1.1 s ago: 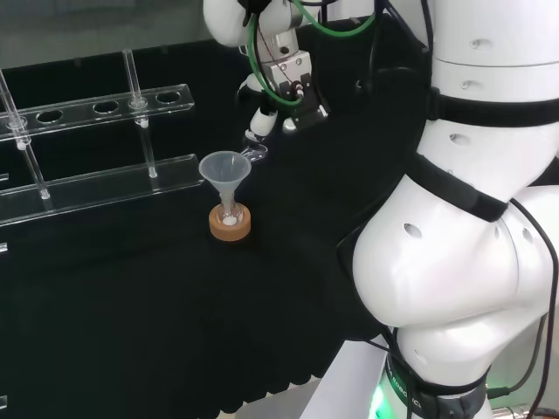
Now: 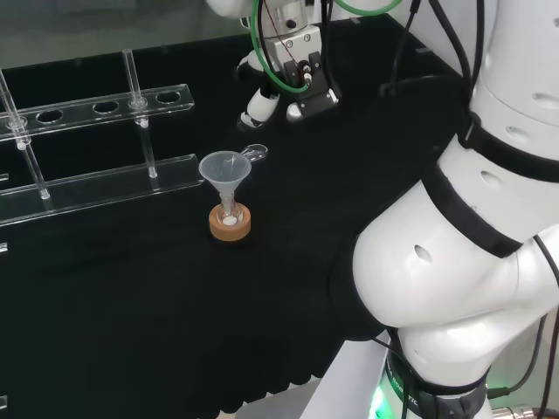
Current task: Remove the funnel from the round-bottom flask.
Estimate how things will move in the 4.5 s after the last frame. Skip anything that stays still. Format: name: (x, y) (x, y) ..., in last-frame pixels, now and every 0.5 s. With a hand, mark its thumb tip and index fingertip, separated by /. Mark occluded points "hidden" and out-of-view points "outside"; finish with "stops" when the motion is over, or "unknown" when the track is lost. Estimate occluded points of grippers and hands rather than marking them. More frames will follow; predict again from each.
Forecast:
translucent plastic funnel: (227, 175) (227, 175) (227, 175) (227, 175) (227, 175) (227, 176) (227, 176) (224, 175) (222, 167) (225, 152)
white five-fingered robot hand: (243, 127)/(238, 76) (230, 148)/(224, 95) (218, 168)/(211, 113) (208, 185)/(202, 130) (211, 192)/(205, 138) (213, 197)/(209, 145) (216, 202)/(213, 150) (213, 201)/(211, 153) (210, 193)/(208, 148) (214, 179)/(211, 135)

